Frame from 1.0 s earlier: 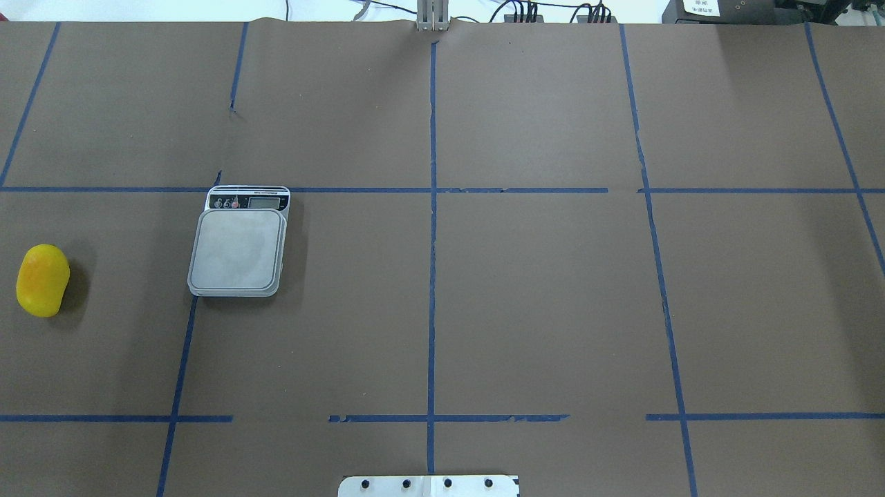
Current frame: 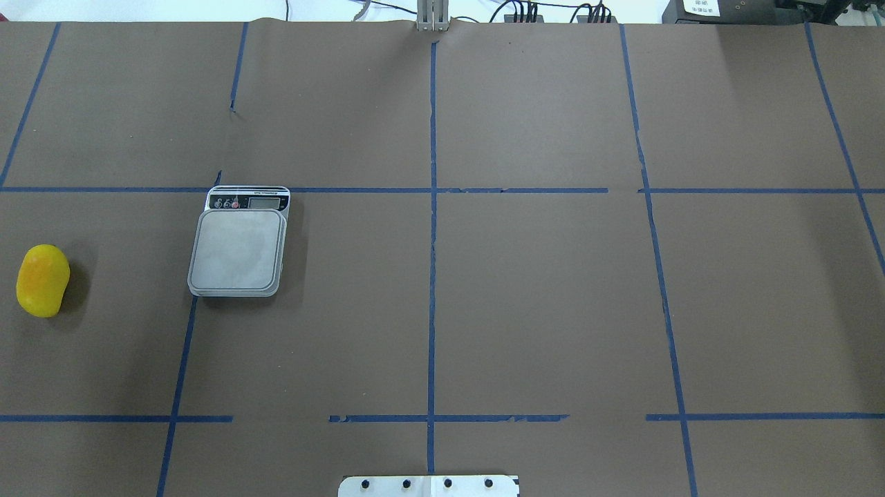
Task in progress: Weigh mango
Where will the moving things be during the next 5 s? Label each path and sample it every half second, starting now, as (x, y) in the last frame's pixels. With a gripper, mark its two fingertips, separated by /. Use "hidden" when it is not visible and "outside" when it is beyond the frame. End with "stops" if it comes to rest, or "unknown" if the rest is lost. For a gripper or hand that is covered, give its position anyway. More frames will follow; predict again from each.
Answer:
yellow mango: (43, 280) (43, 280) (43, 280) (43, 280) (43, 278) (60, 249) (94, 191) (143, 198) (196, 220) (220, 231) (220, 232)
robot's left gripper: outside outside outside/(49, 253) (24, 274)/(73, 275) (34, 279)/(75, 280) (30, 269)/(62, 271) (72, 188)/(107, 187) (182, 197)/(216, 195) (210, 226)/(242, 224) (206, 233)/(244, 231) (178, 197)/(230, 195)

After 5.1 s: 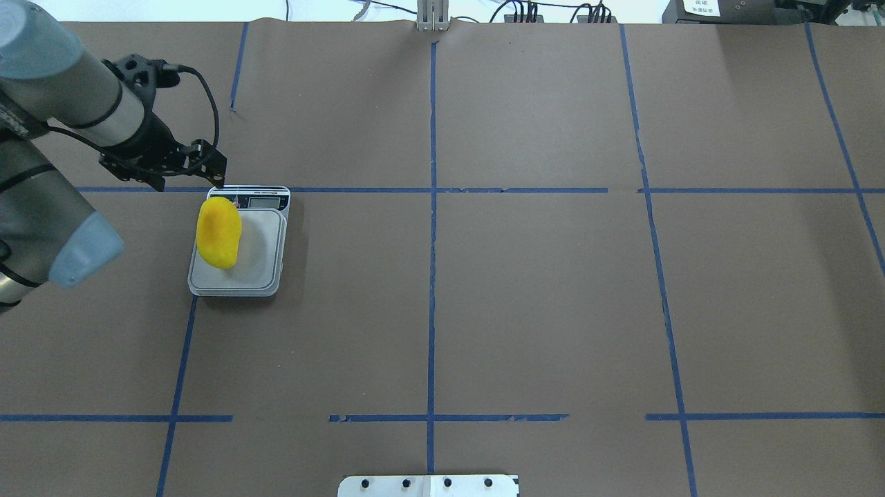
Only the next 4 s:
robot's left gripper: (165, 185)/(219, 183) (3, 105)/(66, 111) outside outside outside outside outside outside outside

